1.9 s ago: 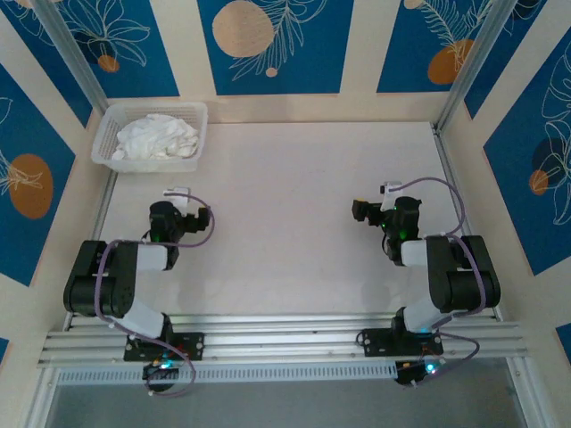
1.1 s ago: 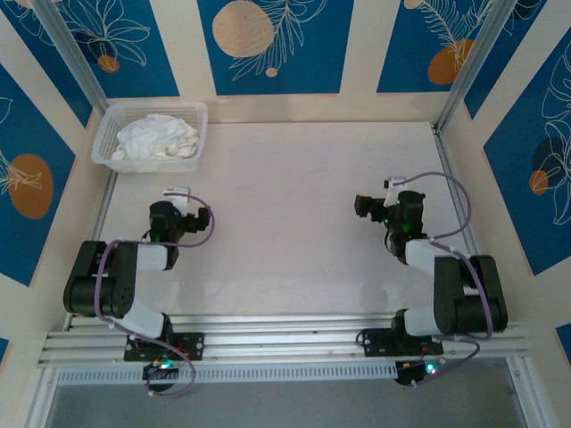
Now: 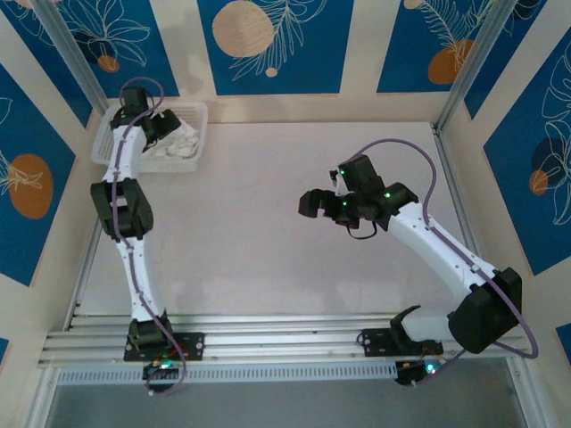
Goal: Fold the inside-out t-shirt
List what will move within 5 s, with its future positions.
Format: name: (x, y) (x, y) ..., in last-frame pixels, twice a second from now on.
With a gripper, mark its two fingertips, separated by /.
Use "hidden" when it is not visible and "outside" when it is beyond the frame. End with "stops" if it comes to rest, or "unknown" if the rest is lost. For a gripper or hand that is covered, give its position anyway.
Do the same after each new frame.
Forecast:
white t-shirt: (156, 138) (156, 139) (158, 107) (201, 147) (231, 190) (236, 202) (239, 206) (238, 198) (244, 175) (246, 169) (247, 206)
robot's left gripper: (152, 141)/(174, 124) (169, 138)/(172, 135) (147, 62)/(147, 62) (186, 45)/(186, 45) (271, 170)/(290, 176) (165, 184)/(184, 174) (165, 185)/(179, 176) (158, 161)/(158, 161) (76, 67)/(76, 67) (53, 25)/(53, 25) (127, 8)/(127, 8)
robot's right gripper: (303, 209)/(331, 216) (305, 207)/(335, 215) (316, 197)/(345, 208) (321, 199)/(349, 213) (352, 194)/(374, 217) (270, 207)/(300, 213) (236, 208)/(259, 208) (255, 200)/(256, 200) (368, 152)/(369, 152) (404, 133)/(405, 133) (375, 155)/(376, 155)

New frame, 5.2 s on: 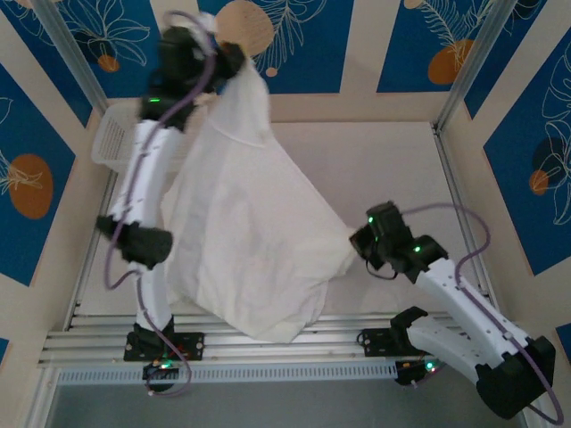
white t-shirt: (248, 227) (271, 234) (271, 234) (278, 232) (309, 225) (340, 218) stops
robot's left gripper: (245, 51)/(245, 51) (302, 122)/(323, 122) (163, 169)/(184, 159) (167, 217)/(183, 203) (221, 188)/(221, 188) (226, 151)/(235, 145) (227, 168)/(240, 164) (263, 207)/(281, 234) (267, 215)/(282, 247) (302, 243)/(312, 274) (331, 247)/(336, 257)
robot's right gripper: (356, 239)/(356, 240) (350, 213)/(368, 229) (325, 161)/(344, 170) (328, 167)/(329, 167) (396, 147)/(396, 147) (398, 150)/(410, 164) (379, 226)/(391, 243) (361, 286)/(374, 302) (364, 286)/(366, 288) (351, 244)/(351, 244) (353, 230)/(353, 231)

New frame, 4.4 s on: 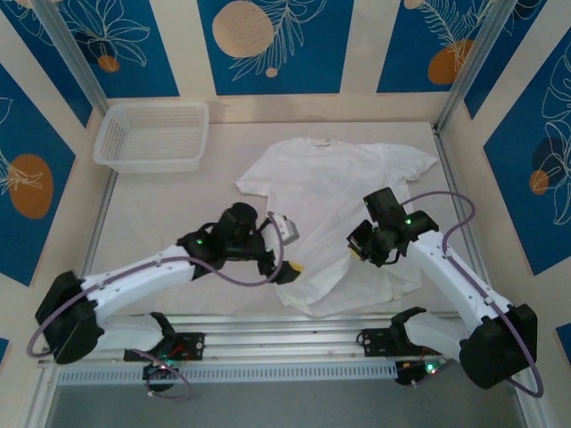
white t-shirt: (339, 218) (339, 216) (338, 215) (340, 209) (340, 199) (337, 194) (338, 192) (333, 190) (327, 194) (326, 202) (330, 201)
robot's left gripper: (292, 237)/(302, 268) (328, 242)/(340, 264) (330, 232)/(330, 232) (343, 213)/(343, 213) (357, 190)/(357, 190) (369, 170)/(369, 170) (361, 169)/(362, 169) (373, 178)/(373, 178) (380, 195)/(380, 195) (391, 209)/(391, 210) (393, 222)/(393, 222)
robot's right gripper: (354, 249)/(354, 250) (350, 231)/(351, 231) (343, 258)/(352, 260) (330, 250)/(330, 250) (357, 183)/(358, 183) (308, 213)/(309, 213) (321, 203)/(321, 203) (313, 197)/(314, 197) (323, 183)/(323, 183) (317, 194)/(324, 198) (305, 190)/(331, 199)

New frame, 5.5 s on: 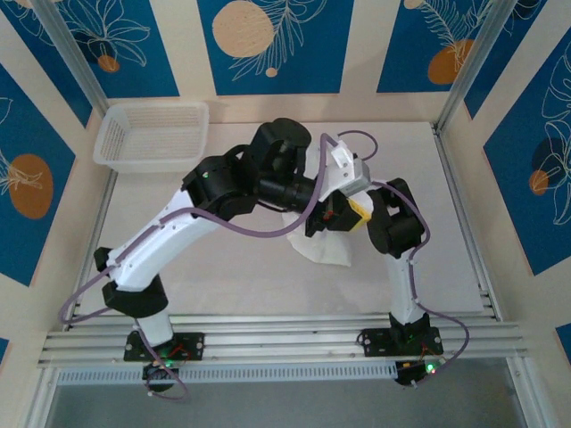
white t-shirt: (327, 201) (325, 190) (344, 192) (331, 201) (319, 210) (309, 210) (322, 217) (328, 210) (329, 206) (333, 201) (335, 205)
robot's left gripper: (369, 220)/(369, 221) (269, 136)/(269, 136) (272, 184)/(280, 184) (268, 145)/(285, 158) (325, 172)/(331, 184) (297, 140)/(297, 140) (271, 177)/(271, 177) (252, 151)/(274, 148) (317, 186)/(319, 187) (251, 225)/(251, 225) (246, 190)/(266, 190)
robot's right gripper: (315, 194)/(320, 195) (311, 199)/(311, 199) (317, 187)/(318, 187) (319, 193)/(320, 193) (302, 206)/(302, 206) (298, 230)/(298, 230) (315, 187)/(316, 187) (322, 169)/(323, 169) (321, 168)/(322, 168) (366, 141)/(366, 142) (342, 183)/(342, 183)

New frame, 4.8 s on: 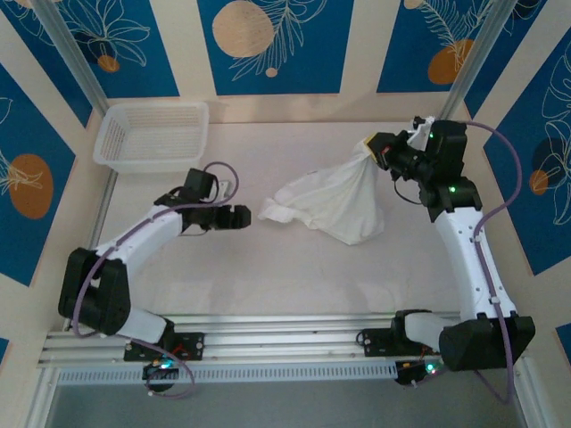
white t-shirt: (334, 200) (338, 213) (337, 220) (335, 222) (332, 225) (327, 230) (319, 227) (295, 217) (292, 218) stops
robot's left gripper: (226, 222)/(248, 220) (280, 205)/(298, 208) (287, 214)/(308, 216) (282, 213)/(304, 216) (290, 202)/(309, 206) (313, 213)/(328, 223) (283, 179)/(283, 179) (278, 162)/(278, 162) (195, 187)/(208, 184) (281, 199)/(302, 204) (284, 207)/(284, 207)
robot's right gripper: (366, 140)/(366, 141) (339, 275)/(347, 286) (336, 200)/(352, 209) (346, 205)/(347, 205) (325, 205)/(326, 205) (326, 203)/(326, 203) (355, 206)/(355, 206) (325, 215)/(341, 214) (314, 200)/(333, 202) (321, 217)/(331, 221) (325, 227)/(325, 228)

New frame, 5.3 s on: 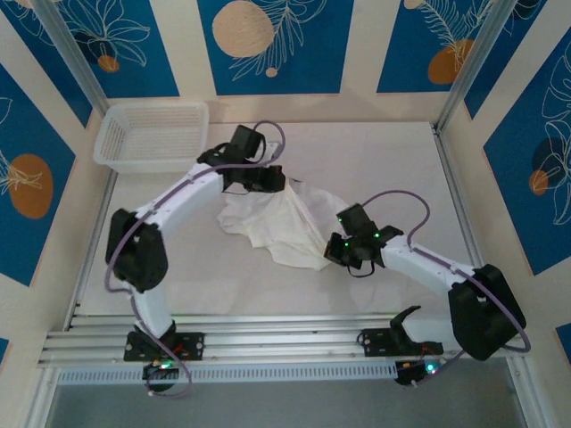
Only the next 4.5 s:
white t-shirt: (289, 220) (292, 223) (292, 224) (294, 229) (297, 229) (299, 230) (299, 229) (295, 228) (293, 227) (292, 225)
robot's left gripper: (284, 186)/(284, 186) (291, 181)/(291, 181) (280, 182)/(280, 182) (251, 181)/(268, 184) (276, 201)/(282, 201) (290, 204)/(297, 202) (298, 187)/(298, 187) (297, 183)/(297, 183) (294, 184)/(294, 184) (279, 171)/(279, 171)
robot's right gripper: (329, 254)/(330, 255) (308, 205)/(325, 202) (294, 188)/(295, 188) (300, 201)/(300, 200) (305, 197)/(306, 197) (305, 197)/(306, 197) (327, 206)/(329, 208) (311, 205)/(323, 199) (298, 203)/(301, 203) (279, 261)/(280, 261)

